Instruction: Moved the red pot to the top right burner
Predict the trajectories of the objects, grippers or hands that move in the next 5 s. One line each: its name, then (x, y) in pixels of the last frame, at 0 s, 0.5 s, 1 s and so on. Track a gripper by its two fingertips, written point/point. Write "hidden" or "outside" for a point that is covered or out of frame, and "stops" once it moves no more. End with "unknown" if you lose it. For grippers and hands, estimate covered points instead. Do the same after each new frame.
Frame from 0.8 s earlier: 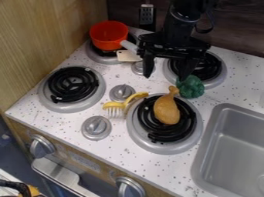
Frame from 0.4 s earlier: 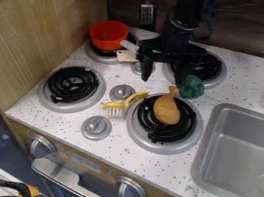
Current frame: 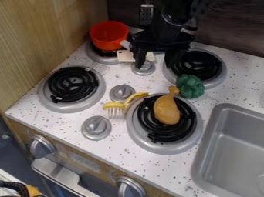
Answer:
red pot with gray handle: (111, 37) (111, 37) (111, 37) (111, 37) (111, 36) (117, 35) (127, 33) (137, 32) (157, 41) (180, 53) (192, 54)
black robot gripper: (138, 68)/(169, 68) (126, 56)/(151, 53) (117, 51)/(140, 45) (114, 55)/(138, 47) (117, 56)/(136, 49) (122, 55)/(139, 50) (128, 54)/(144, 51) (134, 52)/(150, 52) (148, 60)/(163, 62) (163, 72)/(178, 74) (172, 70)/(186, 74)

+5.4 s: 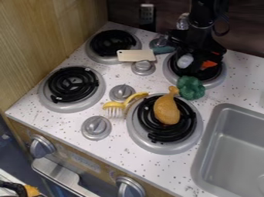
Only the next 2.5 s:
black robot gripper: (177, 66)/(191, 72) (174, 69)/(189, 75) (172, 72)/(187, 79) (166, 71)/(187, 80) (171, 64)/(198, 75) (173, 56)/(203, 65)

